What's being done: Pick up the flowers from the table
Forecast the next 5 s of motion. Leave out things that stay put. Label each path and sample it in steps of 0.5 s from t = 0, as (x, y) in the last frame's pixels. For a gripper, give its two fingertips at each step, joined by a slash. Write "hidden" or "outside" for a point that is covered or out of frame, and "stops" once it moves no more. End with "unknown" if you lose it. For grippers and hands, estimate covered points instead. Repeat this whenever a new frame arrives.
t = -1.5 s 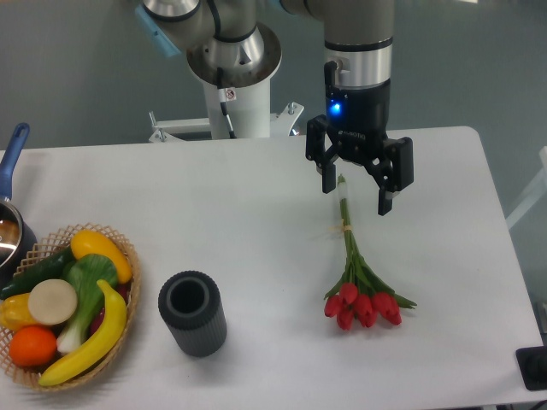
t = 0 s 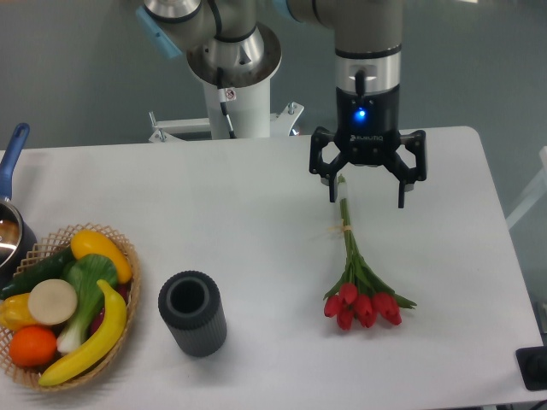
red tulip bouquet: (357, 266) (357, 266) (357, 266) (357, 266) (357, 266) (357, 266) (357, 266) (358, 265) (363, 262) (368, 250) (354, 239)
gripper: (398, 204)/(336, 199) (408, 190)/(354, 190) (403, 212)/(354, 209) (395, 235)/(351, 231) (388, 251)/(345, 244) (377, 259)/(335, 250) (370, 263)/(339, 256) (359, 262)/(348, 260) (367, 259)/(358, 257) (373, 238)/(362, 236) (353, 229)/(340, 225)

